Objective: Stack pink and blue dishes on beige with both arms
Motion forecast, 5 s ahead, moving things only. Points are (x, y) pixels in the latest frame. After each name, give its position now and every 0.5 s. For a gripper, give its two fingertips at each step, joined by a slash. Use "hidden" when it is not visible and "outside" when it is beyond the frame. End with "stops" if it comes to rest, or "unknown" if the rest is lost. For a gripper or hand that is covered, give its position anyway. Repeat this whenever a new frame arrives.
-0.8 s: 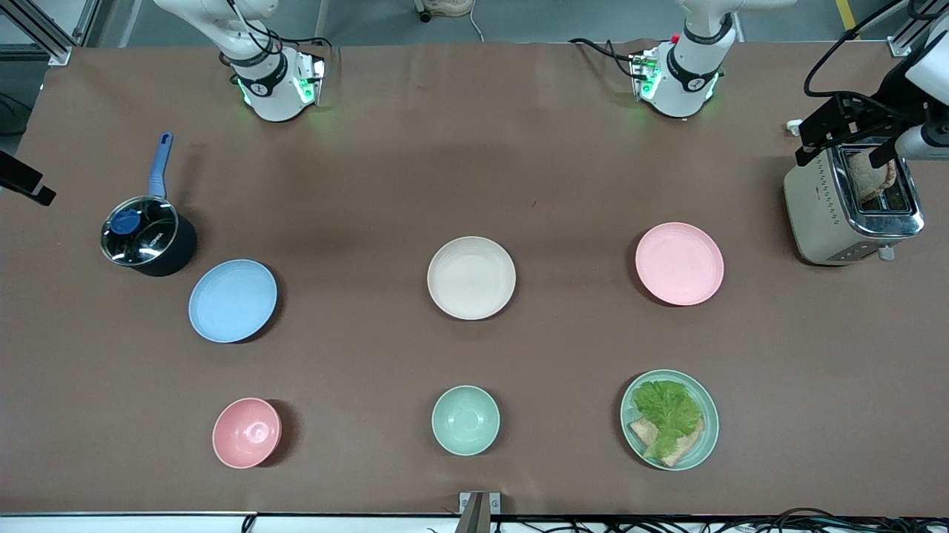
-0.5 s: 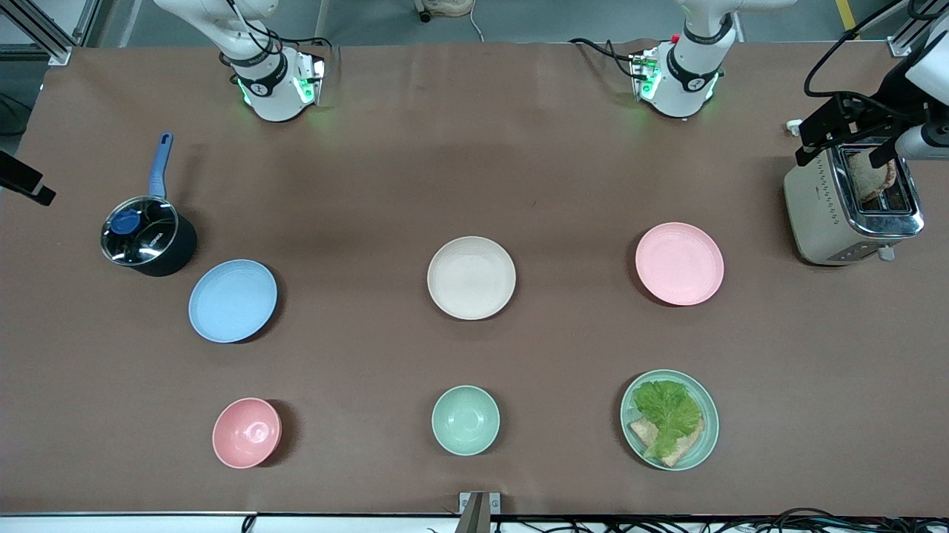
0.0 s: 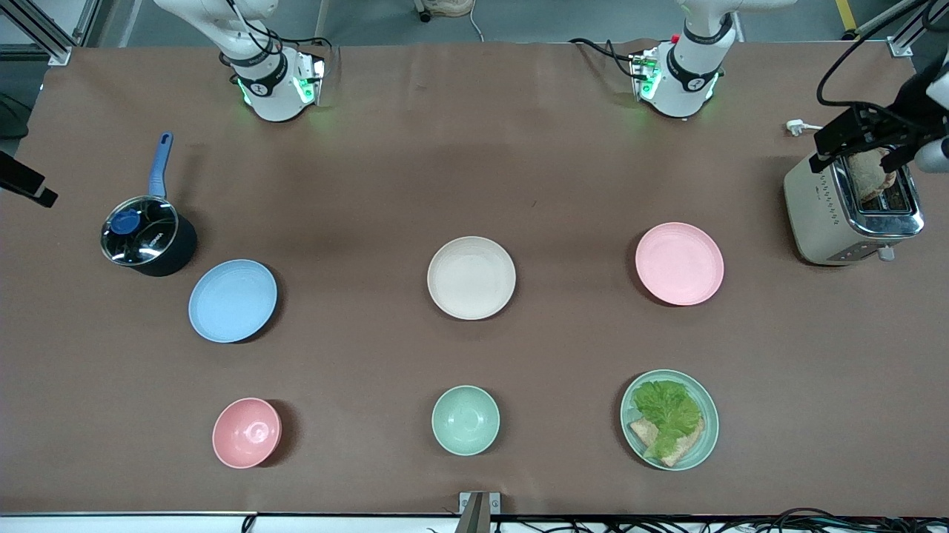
pink plate: (679, 264) (679, 264) (679, 264) (679, 264) (676, 266) (665, 267) (582, 249) (514, 255) (474, 271) stops
blue plate: (233, 301) (233, 301) (233, 301) (233, 301) (233, 302) (227, 304) (204, 313) (257, 315) (320, 306) (360, 286) (416, 270)
robot's left gripper: (813, 168)/(879, 168) (779, 238)/(827, 243) (725, 257)/(759, 261) (707, 266)/(731, 269) (709, 267)/(714, 267) (707, 269)/(710, 270) (617, 250)/(619, 251) (532, 256)/(534, 257) (511, 268)/(513, 268) (502, 277)/(519, 278) (577, 264)/(619, 267)
robot's right gripper: outside/(53, 202) (71, 272)/(118, 276) (143, 300)/(174, 297) (175, 303)/(199, 299) (191, 302)/(204, 301) (194, 304)/(195, 303) (152, 309)/(153, 309) (223, 311)/(225, 311) (274, 299)/(275, 300) (312, 280)/(314, 281) (371, 264)/(372, 264)

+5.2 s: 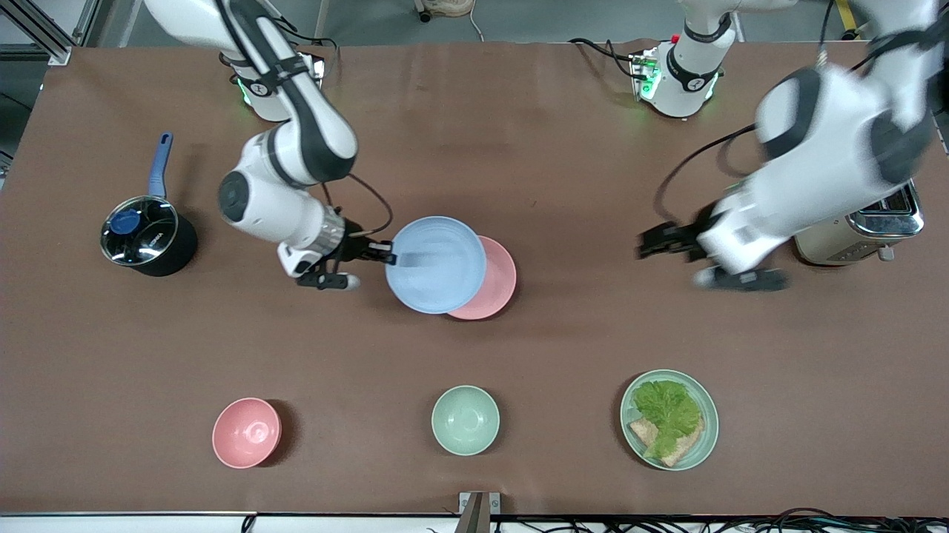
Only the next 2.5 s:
blue plate: (436, 265) (467, 266) stops
robot's left gripper: (640, 255)/(685, 258) (789, 205)/(849, 210) (843, 161)/(914, 163) (843, 161)/(915, 162) (827, 161)/(898, 161) (832, 159)/(901, 158)
robot's right gripper: (392, 260)/(394, 260) (427, 259)/(429, 259) (429, 262)/(432, 262) (396, 279)/(421, 282) (258, 289)/(295, 294) (99, 236)/(149, 248)

